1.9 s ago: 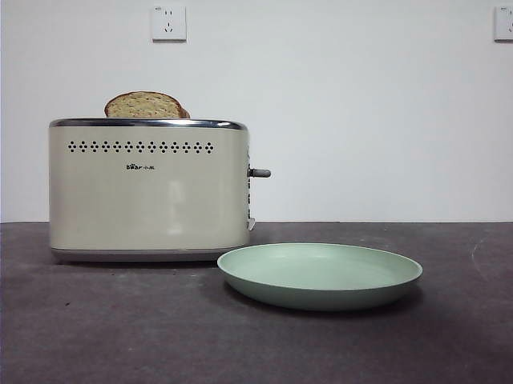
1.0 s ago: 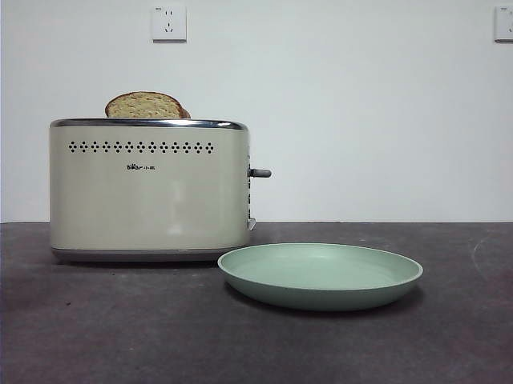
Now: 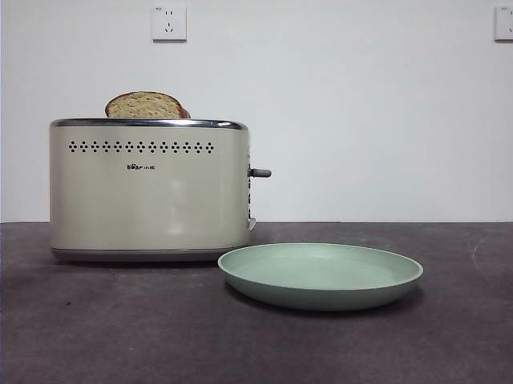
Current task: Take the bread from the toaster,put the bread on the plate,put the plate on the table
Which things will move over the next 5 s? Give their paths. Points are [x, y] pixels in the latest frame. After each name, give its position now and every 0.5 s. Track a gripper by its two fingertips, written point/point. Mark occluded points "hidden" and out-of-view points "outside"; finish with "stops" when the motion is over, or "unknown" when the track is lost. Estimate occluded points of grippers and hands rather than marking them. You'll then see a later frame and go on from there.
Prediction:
slice of bread: [147, 141] [147, 141] [147, 141] [147, 141] [148, 140] [149, 116] [143, 50] [130, 5] hidden hidden [63, 18]
left gripper: outside [77, 1]/[33, 17] [126, 59]/[87, 63] [144, 90]/[115, 92] [150, 108]/[135, 108] [143, 82]/[139, 81] [142, 49]/[138, 48] outside outside outside outside
right gripper: outside outside outside outside outside outside outside outside [449, 57]/[509, 87] [401, 177]/[464, 207] [378, 266]/[423, 286]

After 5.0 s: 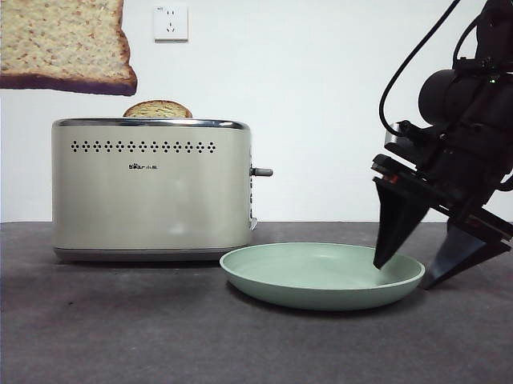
slice of bread: [62, 19] [84, 0] [199, 26] [255, 135] [268, 147] [304, 153] [341, 209] [355, 247] [352, 258] stops
light green plate: [320, 276] [319, 271] [256, 135] [241, 150] [252, 160] [292, 160] [339, 213] [358, 252] [354, 263] stops
left gripper: outside outside outside [226, 102]/[215, 118] [262, 58]/[198, 114] outside outside outside outside outside outside
right gripper: [378, 266]/[424, 287] [395, 257]/[401, 258] [349, 133]/[357, 135] [339, 137]/[348, 141] [356, 145]/[364, 149] [382, 150]/[390, 153] [417, 204]/[423, 207] [427, 249]/[435, 252] [416, 192]/[464, 214] outside outside

